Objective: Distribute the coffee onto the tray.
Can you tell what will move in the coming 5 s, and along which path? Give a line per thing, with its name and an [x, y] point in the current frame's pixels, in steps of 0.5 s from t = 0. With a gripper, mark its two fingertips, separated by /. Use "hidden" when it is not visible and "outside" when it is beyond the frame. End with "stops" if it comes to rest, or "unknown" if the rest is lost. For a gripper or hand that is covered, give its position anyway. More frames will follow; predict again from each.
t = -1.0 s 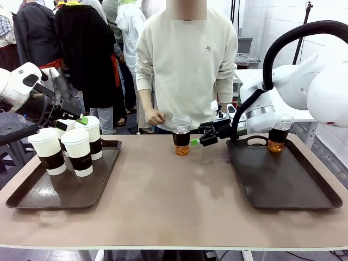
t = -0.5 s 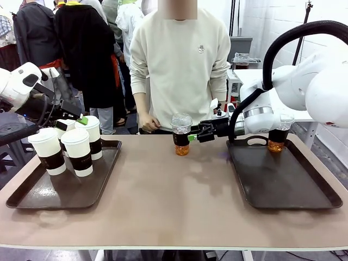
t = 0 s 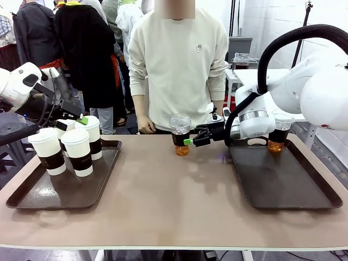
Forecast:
clear plastic cup of iced coffee: [181, 134] [181, 134] [182, 133] [182, 129] [183, 126] [185, 122] [189, 126] [191, 129] [195, 130] [218, 133] [240, 137]
right gripper: [184, 142]/[182, 133] [181, 141]/[180, 132] [180, 139]/[180, 130] [180, 134]/[180, 126] [180, 130]/[180, 122] [181, 126]/[181, 119] [185, 131]/[185, 123] [188, 135]/[187, 126] [191, 136]/[190, 128] [214, 140]/[214, 131] [236, 145]/[236, 135]

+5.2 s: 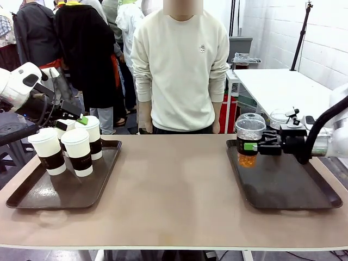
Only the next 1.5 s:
clear plastic cup of iced coffee: [249, 139] [258, 152] [258, 155] [258, 158]
right gripper: [245, 147]/[245, 137] [254, 161]/[254, 151] [256, 164]/[255, 151] [258, 167]/[256, 152]

